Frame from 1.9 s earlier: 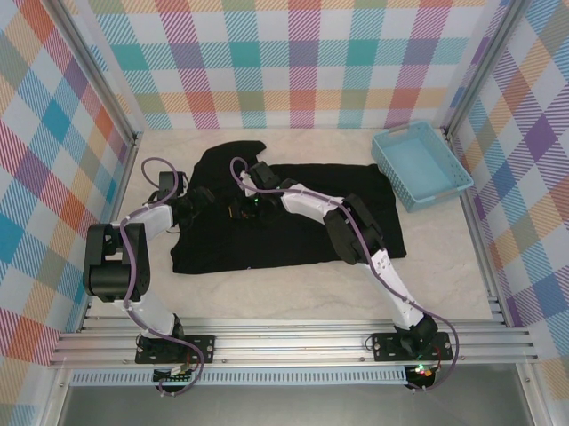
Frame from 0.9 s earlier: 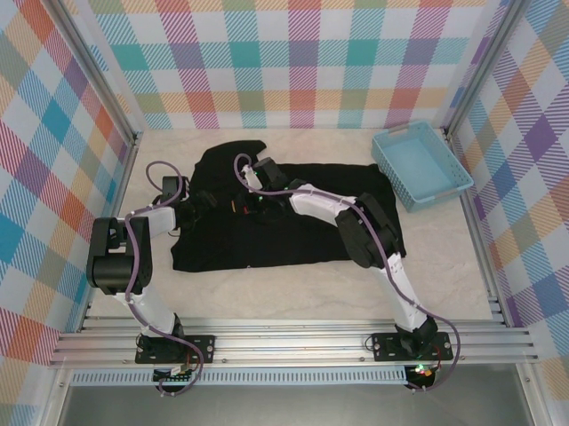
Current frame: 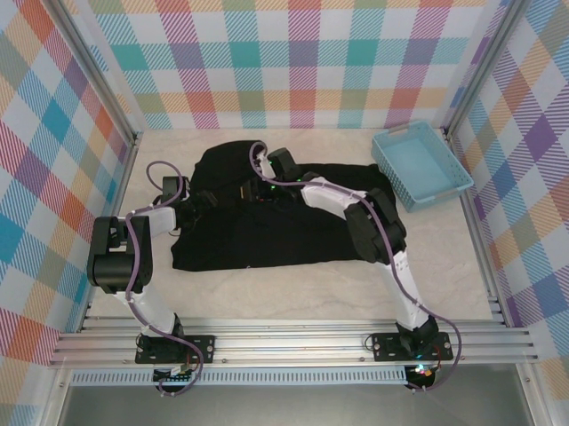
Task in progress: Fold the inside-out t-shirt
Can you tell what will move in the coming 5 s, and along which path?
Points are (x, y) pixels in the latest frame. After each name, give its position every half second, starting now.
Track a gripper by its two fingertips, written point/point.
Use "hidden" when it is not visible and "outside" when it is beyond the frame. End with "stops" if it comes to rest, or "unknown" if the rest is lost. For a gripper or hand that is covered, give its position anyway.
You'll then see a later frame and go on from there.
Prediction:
left gripper: (212, 198)/(216, 203) (212, 197)/(216, 202) (212, 197)/(216, 202) (212, 197)/(216, 202) (212, 196)/(216, 202) (213, 196)/(216, 201) (213, 195)/(217, 201) (214, 194)/(218, 200) (221, 193)/(223, 197) (244, 202)/(236, 203) (244, 201)/(237, 202)
right gripper: (243, 197)/(241, 188) (227, 210)/(225, 201) (229, 209)/(228, 200) (240, 194)/(238, 185) (238, 196)/(236, 187) (228, 210)/(226, 201) (230, 205)/(229, 196) (252, 187)/(251, 180) (271, 209)/(270, 201) (296, 218)/(296, 210) (295, 220)/(294, 211)

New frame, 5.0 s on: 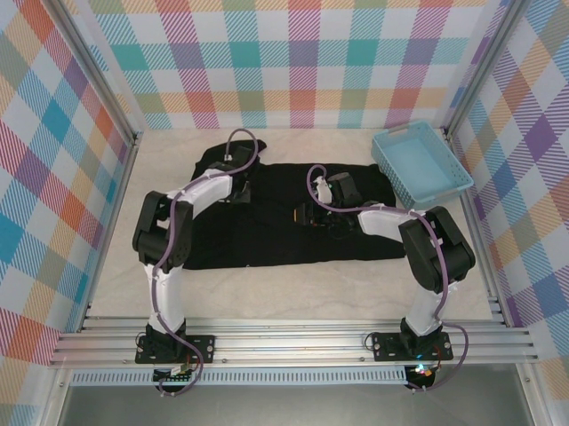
left gripper: (244, 201)/(237, 202) (237, 197)/(231, 202) (231, 193)/(226, 198) (227, 192)/(221, 195) (224, 192)/(213, 195) (219, 181)/(201, 187) (214, 181)/(198, 186) (224, 160)/(217, 168) (231, 144)/(231, 152) (227, 144)/(227, 149) (224, 140)/(224, 144)
right gripper: (295, 220)/(294, 211) (293, 219)/(293, 210) (292, 221)/(291, 213) (291, 223)/(290, 215) (292, 223)/(291, 215) (293, 224)/(292, 215) (294, 224)/(293, 215) (300, 218)/(298, 209) (305, 211)/(303, 203) (310, 199)/(308, 191) (325, 195)/(322, 188)

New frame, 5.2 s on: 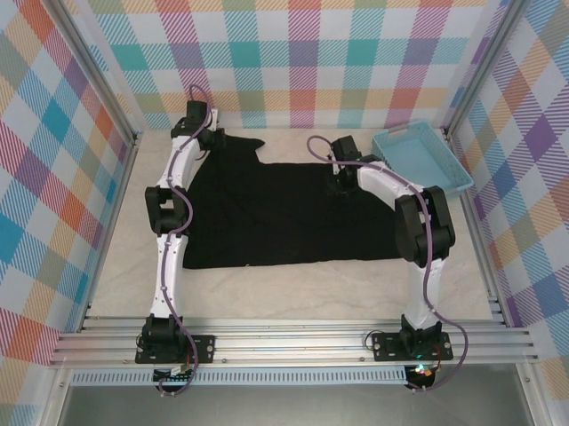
black t-shirt: (283, 210) (283, 210) (283, 211) (284, 234) stops
left gripper: (223, 138)/(223, 142) (219, 144)/(222, 154) (232, 209)/(234, 217) (232, 245)/(234, 252) (230, 173)/(233, 183) (234, 146)/(234, 158) (229, 151)/(229, 157) stops
right gripper: (331, 194)/(327, 188) (335, 222)/(331, 211) (365, 242)/(348, 238) (373, 266)/(354, 262) (355, 212)/(348, 205) (349, 208)/(344, 200) (347, 212)/(342, 203) (359, 198)/(351, 194) (369, 188)/(356, 187) (374, 186)/(361, 185) (377, 185)/(367, 185)

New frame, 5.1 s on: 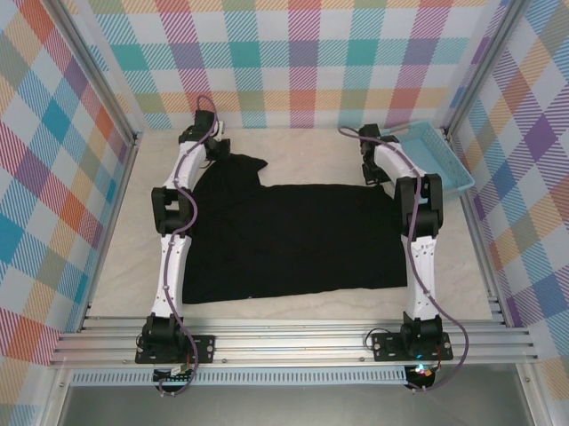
black t-shirt: (284, 236) (284, 236) (284, 236) (284, 236) (284, 236) (284, 235) (286, 243) (287, 248) (288, 254) stops
left gripper: (228, 151)/(228, 155) (226, 151)/(226, 155) (226, 151)/(226, 155) (226, 151)/(226, 155) (223, 147)/(224, 151) (217, 138)/(218, 141) (207, 174)/(209, 178) (204, 197)/(205, 201) (200, 220)/(202, 224) (202, 229)/(204, 233) (203, 230)/(205, 234)
right gripper: (378, 185)/(369, 185) (378, 184)/(371, 184) (378, 185)/(368, 185) (379, 182)/(371, 182) (380, 181)/(375, 181) (380, 184)/(376, 182) (383, 201)/(380, 199) (384, 210)/(382, 207) (385, 219)/(383, 216) (387, 224)/(384, 220) (389, 226)/(386, 222)

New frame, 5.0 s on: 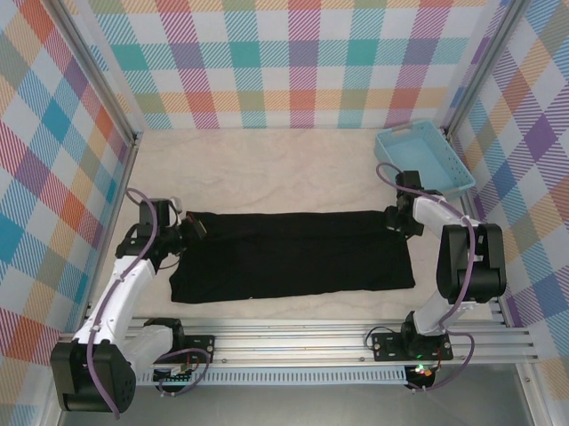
left gripper: (203, 230)/(205, 234) (206, 243)/(209, 251) (222, 233)/(224, 242) (242, 217)/(243, 225) (247, 231)/(247, 239) (264, 260)/(263, 268) (253, 248)/(254, 257) (234, 234)/(236, 242) (229, 232)/(232, 240) stops
right gripper: (389, 226)/(386, 222) (387, 223)/(384, 215) (381, 221)/(378, 213) (373, 219)/(371, 212) (371, 218)/(369, 211) (369, 218)/(366, 211) (357, 221)/(354, 213) (366, 222)/(357, 216) (379, 219)/(366, 215) (386, 216)/(372, 213) (394, 217)/(380, 214)

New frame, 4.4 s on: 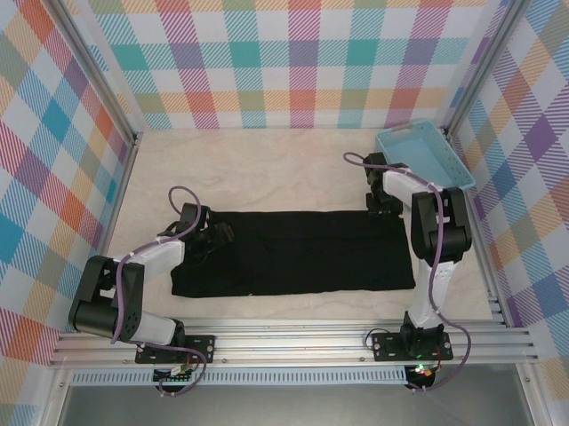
right gripper: (384, 216)/(370, 213) (393, 217)/(378, 214) (401, 218)/(387, 215) (406, 218)/(393, 215) (404, 214)/(397, 212) (400, 212)/(392, 211) (403, 217)/(391, 214) (410, 221)/(397, 219) (404, 230)/(393, 227) (397, 231)/(388, 227) (364, 226)/(357, 221)

